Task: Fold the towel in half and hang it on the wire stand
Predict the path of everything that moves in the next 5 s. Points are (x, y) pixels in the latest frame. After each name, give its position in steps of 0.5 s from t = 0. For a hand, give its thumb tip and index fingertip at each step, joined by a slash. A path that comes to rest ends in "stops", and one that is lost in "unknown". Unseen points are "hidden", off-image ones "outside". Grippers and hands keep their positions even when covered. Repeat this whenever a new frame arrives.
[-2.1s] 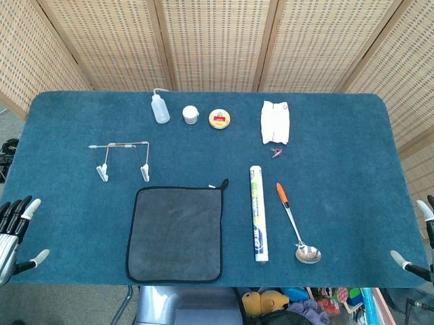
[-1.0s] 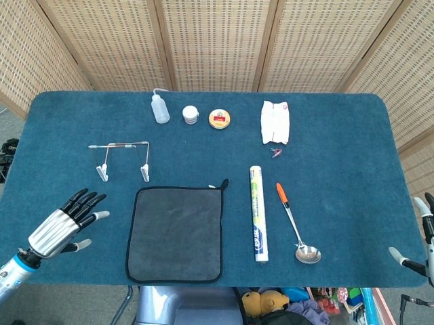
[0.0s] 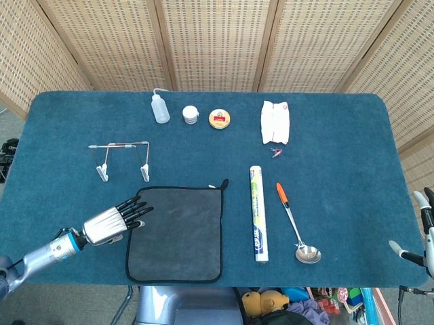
grey and blue towel: (176, 234) (176, 234) (176, 234) (176, 234) (177, 234) (180, 234) (186, 233) (194, 232) (198, 233) stops
left robot hand: (123, 236)/(144, 224) (128, 235)/(148, 222) (133, 232)/(149, 221) (138, 230)/(151, 224) (143, 228)/(152, 224) (154, 225)/(163, 222) (176, 224)/(185, 220) (200, 223)/(207, 220) (212, 224)/(218, 221) (216, 225)/(235, 217) (205, 225)/(227, 216)
right robot hand: (390, 242)/(415, 192) (391, 242)/(416, 192) (392, 242)/(417, 192) (393, 242)/(418, 192) (393, 242)/(419, 192) (395, 240)/(422, 191) (398, 238)/(425, 188) (399, 237)/(427, 188) (401, 236)/(430, 188) stops

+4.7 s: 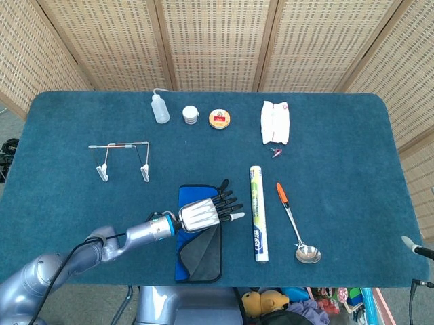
left robot hand: (217, 225)/(244, 214) (197, 225)/(215, 218) (177, 242)/(192, 237) (180, 254)/(193, 250) (187, 256)/(197, 253) (197, 259)/(205, 257) (213, 269)/(221, 269) (224, 277)/(242, 275) (222, 257)/(254, 246) (206, 213)/(234, 190) (184, 190)/(198, 165)

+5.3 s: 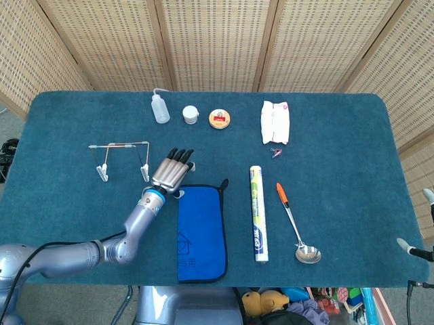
grey and blue towel: (201, 234) (201, 234) (201, 234) (201, 234) (201, 235) (201, 236) (201, 236) (201, 233) (200, 213) (192, 175) (173, 144)
left robot hand: (183, 192)/(194, 169) (185, 195)/(193, 175) (186, 197)/(194, 179) (186, 198)/(192, 183) (186, 198)/(189, 188) (186, 200)/(189, 192) (187, 201)/(189, 194) (189, 195)/(191, 188) (189, 177)/(191, 169) (178, 148)/(180, 137) (153, 125)/(157, 112)

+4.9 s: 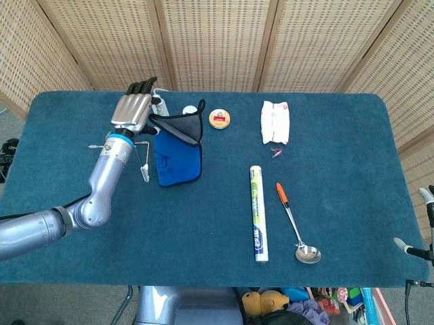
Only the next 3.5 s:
grey and blue towel: (178, 148) (153, 127) (121, 135) (109, 143) (107, 151) (109, 160) (112, 160) (117, 158)
left robot hand: (159, 129)/(163, 116) (130, 113)/(132, 99) (95, 119)/(97, 104) (76, 135)/(80, 121) (71, 153)/(75, 139) (74, 175)/(78, 162) (81, 187)/(86, 167) (85, 194)/(87, 144)
right robot hand: (395, 238)/(420, 189) (392, 239)/(416, 189) (390, 241)/(413, 191) (388, 243)/(412, 193) (389, 247)/(413, 195) (391, 251)/(416, 199) (394, 254)/(421, 202) (395, 256)/(422, 203)

